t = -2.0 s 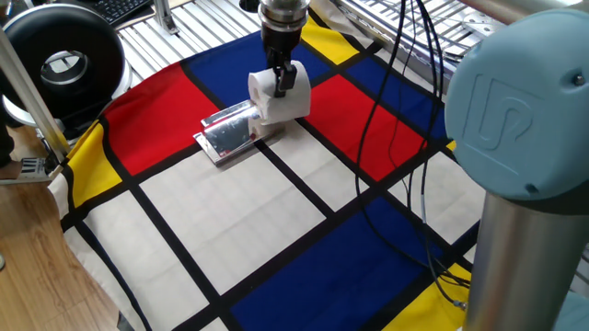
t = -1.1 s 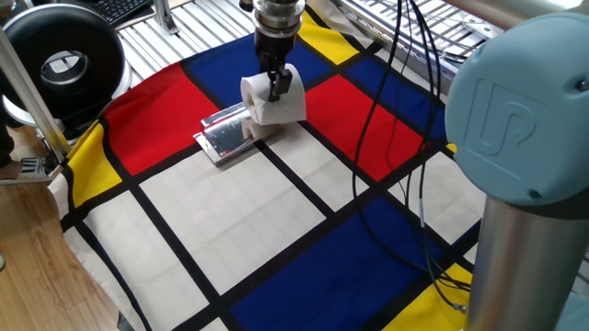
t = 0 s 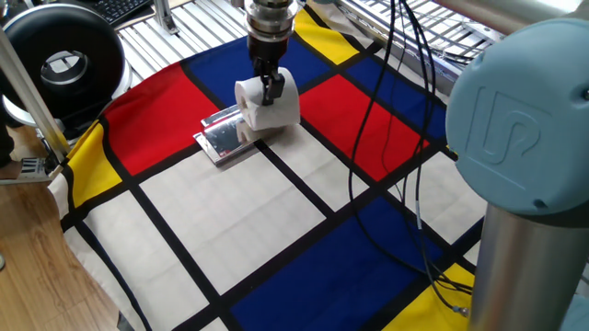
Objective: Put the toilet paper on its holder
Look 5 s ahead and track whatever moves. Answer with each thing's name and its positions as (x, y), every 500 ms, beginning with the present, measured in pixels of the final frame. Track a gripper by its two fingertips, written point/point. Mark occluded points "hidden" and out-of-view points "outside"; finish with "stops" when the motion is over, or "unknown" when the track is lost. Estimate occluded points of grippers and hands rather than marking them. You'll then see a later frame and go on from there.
white toilet paper roll: (268, 99) (264, 101) (256, 105) (245, 111) (237, 115) (232, 116) (227, 118) stops
gripper: (263, 94)/(263, 94) (258, 96)/(258, 95) (258, 97)/(257, 96) (252, 99)/(252, 98) (241, 105)/(240, 105) (230, 111)/(230, 111) (223, 113)/(223, 112) (223, 115)/(221, 111) stops

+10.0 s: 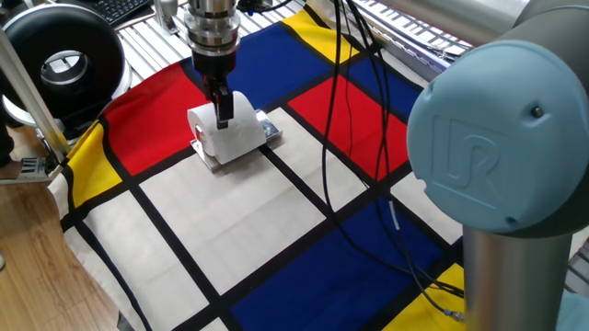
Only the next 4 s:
gripper: (221, 128)/(211, 102) (224, 122)/(214, 97) (232, 113)/(222, 90) (248, 95)/(245, 89) (254, 86)/(253, 86) (256, 84)/(256, 84) (260, 82)/(260, 81) (268, 78)/(268, 78) (281, 76)/(281, 75)

